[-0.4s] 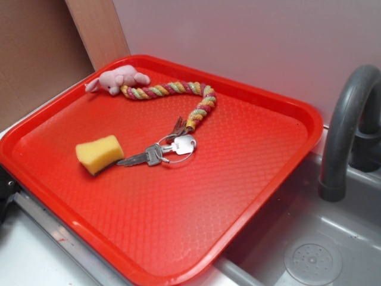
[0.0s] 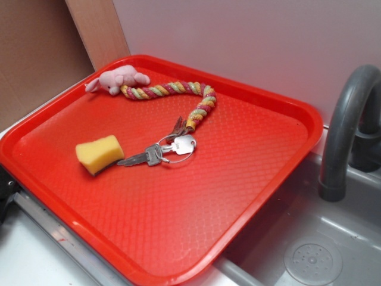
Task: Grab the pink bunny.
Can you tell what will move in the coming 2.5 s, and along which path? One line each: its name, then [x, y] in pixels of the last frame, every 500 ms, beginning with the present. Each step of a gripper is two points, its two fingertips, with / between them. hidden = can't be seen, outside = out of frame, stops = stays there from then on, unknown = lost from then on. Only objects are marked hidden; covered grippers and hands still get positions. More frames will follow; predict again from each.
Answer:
pink plush bunny: [118, 79] [118, 79] [117, 79] [114, 78] [112, 78] [110, 77]
robot's right gripper: outside [7, 23]/[14, 37] [80, 48]/[77, 71] [118, 71]/[120, 92] [134, 82]/[133, 101] [112, 83]/[114, 95]

